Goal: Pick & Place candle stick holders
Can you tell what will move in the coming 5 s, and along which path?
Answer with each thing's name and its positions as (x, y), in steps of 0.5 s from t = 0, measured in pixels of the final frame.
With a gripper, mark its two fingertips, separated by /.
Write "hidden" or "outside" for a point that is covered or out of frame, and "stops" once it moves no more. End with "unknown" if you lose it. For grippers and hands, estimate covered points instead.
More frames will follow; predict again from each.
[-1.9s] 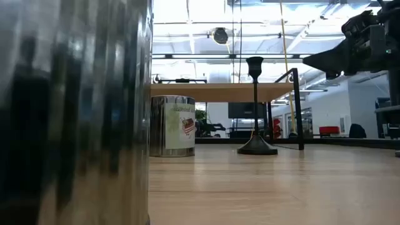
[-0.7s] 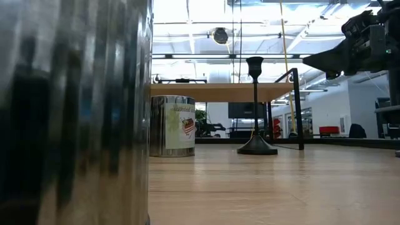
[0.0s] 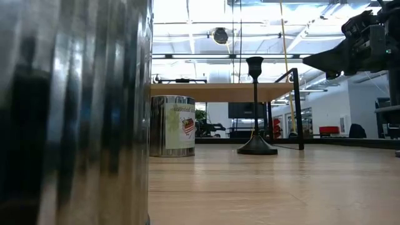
robot's left gripper: (106, 57)/(105, 56) (106, 57)/(105, 56) (106, 57)/(105, 56) (106, 57)/(105, 56) (106, 57)/(105, 56) (106, 57)/(105, 56) (106, 57)/(105, 56) (106, 56)/(105, 56) (106, 55)/(105, 54) (106, 49)/(105, 49) (101, 23)/(100, 23)
robot's right gripper: (307, 65)/(307, 65) (307, 65)/(307, 65) (307, 65)/(307, 65) (307, 65)/(307, 65) (307, 65)/(307, 65) (307, 65)/(307, 65) (307, 65)/(307, 65) (307, 65)/(307, 65) (307, 33)/(307, 33) (313, 11)/(313, 11) outside

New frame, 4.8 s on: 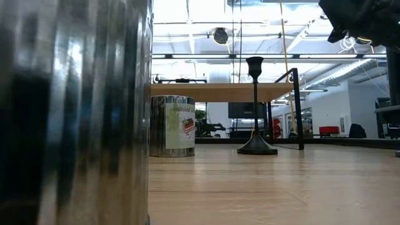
black candlestick holder: (399, 105) (399, 105) (399, 105) (399, 105) (399, 105) (399, 105) (399, 105) (399, 105) (381, 93) (338, 54) (295, 41)
robot's left gripper: (105, 43)/(105, 43) (101, 4)/(100, 3) (121, 5)/(120, 2) (125, 3)/outside (125, 3)/outside (125, 3)/outside (125, 3)/outside (125, 3)/outside (125, 3)/outside (126, 6)/(125, 3) (126, 6)/(125, 4)
robot's right gripper: outside outside outside outside/(347, 12) (399, 4)/(362, 31) (391, 18)/(359, 44) (383, 34)/(353, 56) (368, 52)/(357, 60) (327, 38)/(320, 43) outside outside

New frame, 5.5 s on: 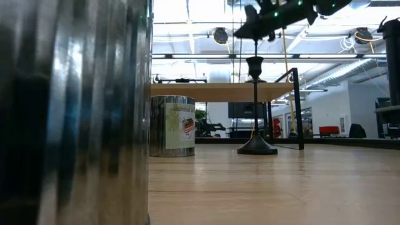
black candlestick holder: (256, 51) (256, 56) (257, 61) (257, 66) stops
black candlestick holder: (256, 106) (256, 106) (256, 106) (256, 106) (256, 106) (256, 106) (256, 106) (256, 106) (256, 106) (244, 94) (225, 74)
robot's left gripper: (126, 8)/(125, 5) (126, 13)/(125, 10) (126, 13)/(125, 10) (126, 14)/(125, 10) (126, 14)/(125, 10) (126, 14)/(125, 10) (126, 14)/(124, 10) (128, 19)/(121, 13) (145, 33)/(138, 30) stops
robot's right gripper: (234, 31)/(237, 32) (236, 43)/(239, 44) (235, 44)/(239, 45) (237, 22)/(244, 25) outside (282, 22)/(267, 33) (280, 54)/(269, 64) (267, 76)/(260, 84) (250, 83)/(249, 88) (246, 63)/(245, 65) outside

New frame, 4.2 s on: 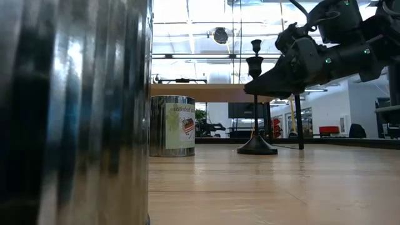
black candlestick holder: (256, 106) (237, 86) (217, 66) (201, 53) (202, 65) stops
robot's right gripper: (249, 84)/(249, 87) (245, 9)/(245, 10) (206, 2)/(206, 2) (197, 45)/(198, 45) (200, 55)/(201, 55) (199, 57)/(203, 58) (195, 57)/(203, 58) (212, 42)/(220, 43) (320, 13)/(300, 33) outside/(370, 38) outside

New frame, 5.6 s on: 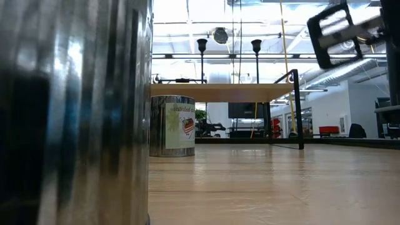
black candlestick holder: hidden (237, 25) (207, 34) (209, 43) (209, 45) (188, 23) (166, 26) (165, 46) (164, 66) stops
robot's left gripper: (145, 29)/(139, 25) (150, 16)/(146, 8) (189, 27)/(190, 16) (222, 48)/(226, 42) (223, 48)/(224, 47) (202, 24)/(202, 24) (176, 33)/(176, 32) (173, 70)/(174, 70) (176, 82)/(178, 81) (170, 79)/(172, 79) (159, 77)/(161, 77)
robot's right gripper: outside outside (205, 20)/(205, 20) (206, 31)/(206, 31) (206, 31)/(207, 34) (208, 38)/(210, 45) (213, 51)/(216, 57) (214, 53)/(217, 59) (215, 55)/(217, 60) (216, 57)/(218, 63) (216, 58)/(218, 63)

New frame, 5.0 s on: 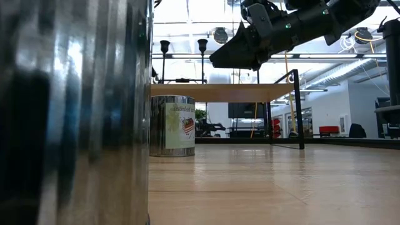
robot's left gripper: (159, 77)/(161, 77) (129, 72)/(132, 72) (92, 102)/(96, 100) (95, 107)/(97, 105) (94, 119)/(96, 118) (97, 109)/(97, 109) (112, 45)/(112, 45) (156, 24)/(156, 24) (168, 49)/(168, 49) (164, 56)/(164, 56) (165, 61)/(165, 60)
robot's right gripper: (216, 58)/(218, 63) (216, 58)/(218, 63) (222, 69)/(223, 73) (227, 77)/(229, 80) (228, 77)/(229, 80) (229, 75)/(230, 78) (228, 72)/(229, 76) stops

